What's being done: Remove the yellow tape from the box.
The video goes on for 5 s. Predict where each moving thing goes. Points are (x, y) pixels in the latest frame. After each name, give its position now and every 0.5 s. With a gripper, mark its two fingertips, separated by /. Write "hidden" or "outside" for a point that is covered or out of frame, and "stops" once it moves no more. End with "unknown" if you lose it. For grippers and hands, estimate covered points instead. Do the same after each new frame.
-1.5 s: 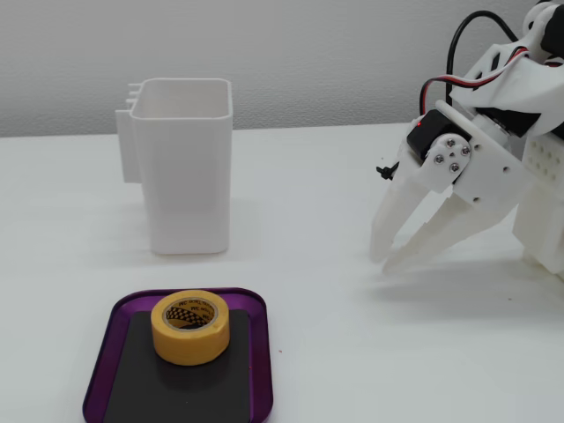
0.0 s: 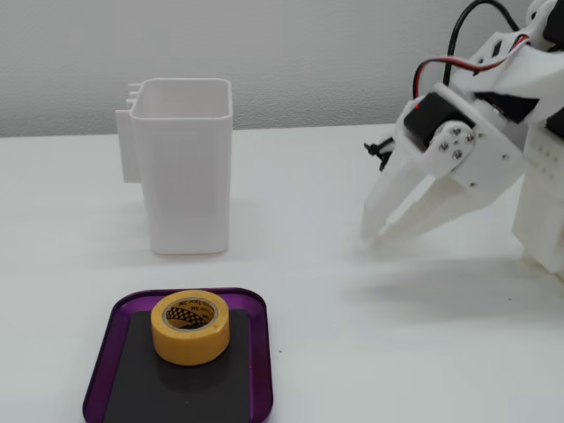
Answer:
yellow tape roll: (190, 327) (190, 327) (190, 327) (189, 328) (177, 330) (175, 330) (175, 330) (175, 330) (176, 328) (201, 295) (233, 255)
purple tray with black liner: (182, 358) (182, 358) (182, 358) (181, 359) (165, 360) stops
gripper: (401, 190)/(401, 190) (366, 176)/(356, 164) (294, 245)/(285, 229) (277, 297)/(269, 279) (265, 304)/(258, 286) (263, 300)/(256, 282) (260, 299)/(254, 281) (235, 289)/(230, 271) (245, 292)/(241, 275) (245, 293)/(240, 276) (246, 295)/(246, 294)

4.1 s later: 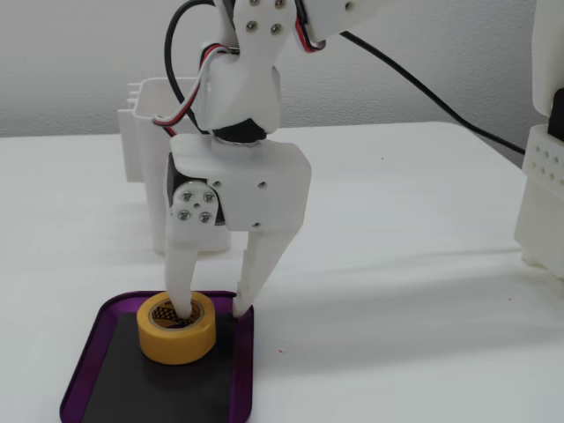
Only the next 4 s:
yellow tape roll: (176, 327) (208, 287) (239, 247) (271, 207) (290, 255) (310, 302) (314, 312) stops
gripper: (247, 291)/(243, 274) (245, 296)/(242, 281) (242, 278)/(242, 277) (302, 188)/(302, 187) (357, 267)/(357, 267) (359, 236)/(348, 220) (417, 98)/(400, 86) (422, 231)/(412, 217) (435, 259)/(434, 257)

